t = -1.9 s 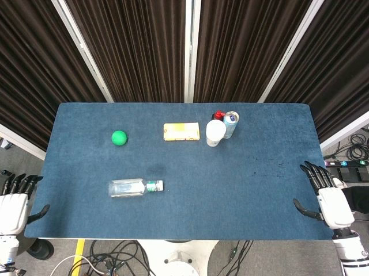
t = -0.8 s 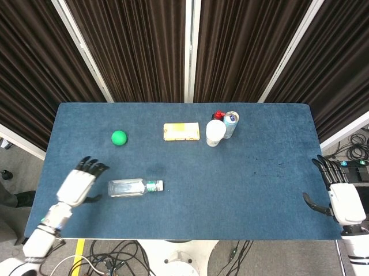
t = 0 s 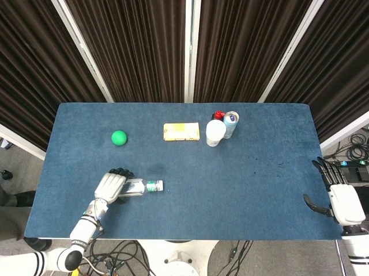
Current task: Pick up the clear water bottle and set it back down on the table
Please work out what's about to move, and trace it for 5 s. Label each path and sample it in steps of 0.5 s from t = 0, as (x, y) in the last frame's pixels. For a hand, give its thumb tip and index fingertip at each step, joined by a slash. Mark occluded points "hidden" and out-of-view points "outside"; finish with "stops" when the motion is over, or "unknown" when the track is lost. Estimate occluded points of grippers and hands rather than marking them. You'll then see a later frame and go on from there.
clear water bottle: (134, 187) (136, 186) (150, 182) (172, 186) (175, 183) stops
white bottle cap: (160, 186) (161, 183) (178, 175) (202, 183) (204, 179) (204, 179) stops
left hand: (127, 200)/(134, 175) (126, 197)/(131, 177) (144, 193)/(145, 173) (165, 197)/(170, 176) (168, 195)/(171, 174) (168, 194)/(171, 173) stops
right hand: (304, 194)/(312, 161) (302, 195)/(310, 161) (283, 187)/(286, 150) (236, 193)/(224, 164) (219, 195)/(206, 169) (216, 197)/(203, 171) (214, 200)/(201, 174) (213, 200)/(199, 175) (216, 196)/(202, 170) (214, 199)/(201, 172) (213, 200)/(199, 174)

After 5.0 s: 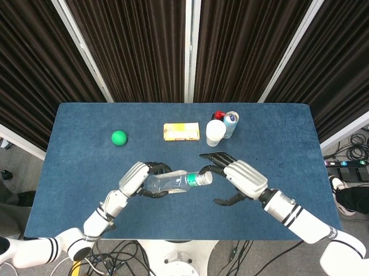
clear water bottle: (176, 182) (176, 182) (176, 182) (175, 181) (176, 181) (176, 181) (176, 181) (176, 181) (173, 180) (164, 179) (149, 178)
white bottle cap: (207, 178) (206, 178) (206, 178) (206, 177) (206, 177) (206, 177) (206, 176) (206, 175) (208, 172) (218, 170) (231, 174)
left hand: (168, 192)/(172, 172) (168, 193)/(171, 172) (168, 192)/(171, 171) (167, 192)/(170, 171) (168, 193)/(171, 171) (169, 193)/(172, 171) (169, 193)/(172, 171) (168, 193)/(171, 171) (166, 191)/(169, 170) (158, 189)/(161, 169) (141, 188)/(145, 168)
right hand: (213, 200)/(199, 174) (216, 196)/(203, 168) (216, 198)/(202, 170) (215, 200)/(200, 173) (215, 197)/(201, 168) (212, 188)/(200, 162) (209, 184)/(200, 165) (207, 183)/(200, 167) (209, 180)/(202, 165) (219, 178)/(213, 162) (232, 182)/(226, 168)

